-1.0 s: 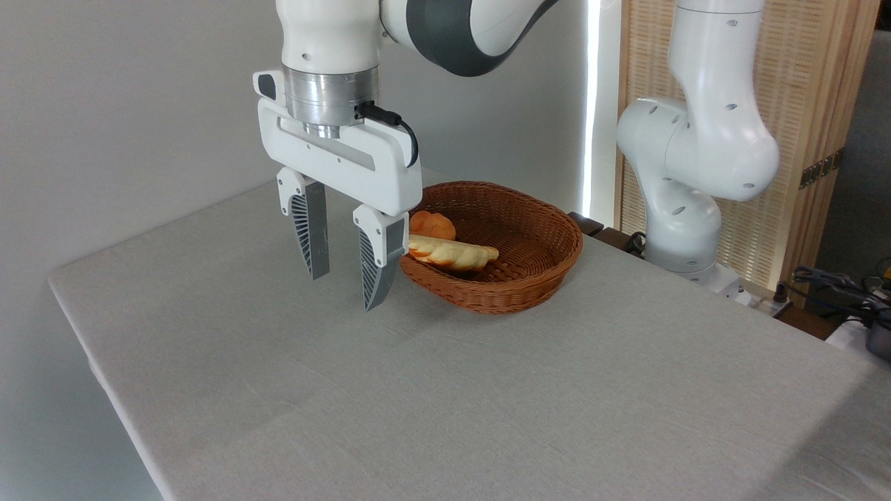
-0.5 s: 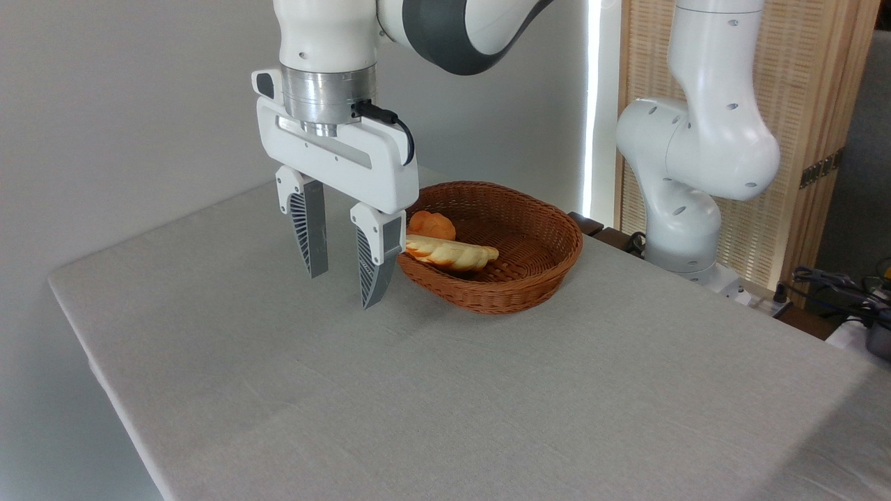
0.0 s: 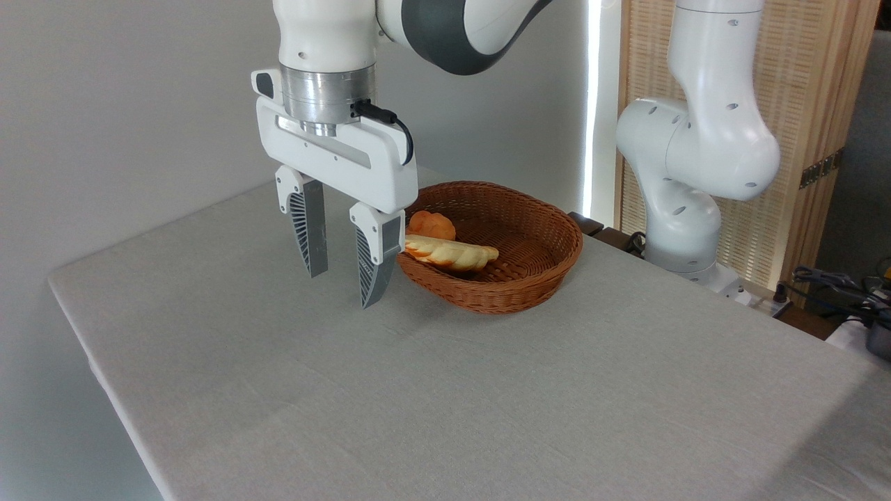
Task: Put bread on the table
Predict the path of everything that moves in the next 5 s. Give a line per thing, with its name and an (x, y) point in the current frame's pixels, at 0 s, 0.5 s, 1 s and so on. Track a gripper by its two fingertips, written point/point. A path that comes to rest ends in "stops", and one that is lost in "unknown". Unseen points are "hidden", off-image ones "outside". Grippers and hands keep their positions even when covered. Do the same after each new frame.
long twisted bread loaf: (448, 253) (448, 253) (448, 253) (448, 253) (448, 253) (448, 253) (448, 253) (448, 253) (440, 248) (390, 221) (354, 238)
robot gripper: (319, 276)/(370, 306) (355, 242)/(398, 270) (381, 238)/(418, 262) (406, 234)/(438, 255) (422, 235)/(450, 256) (424, 240)/(451, 262) (420, 242)/(445, 262) (427, 250)/(440, 260) (420, 238)/(433, 248) (371, 205)/(386, 218) (334, 221)/(350, 235)

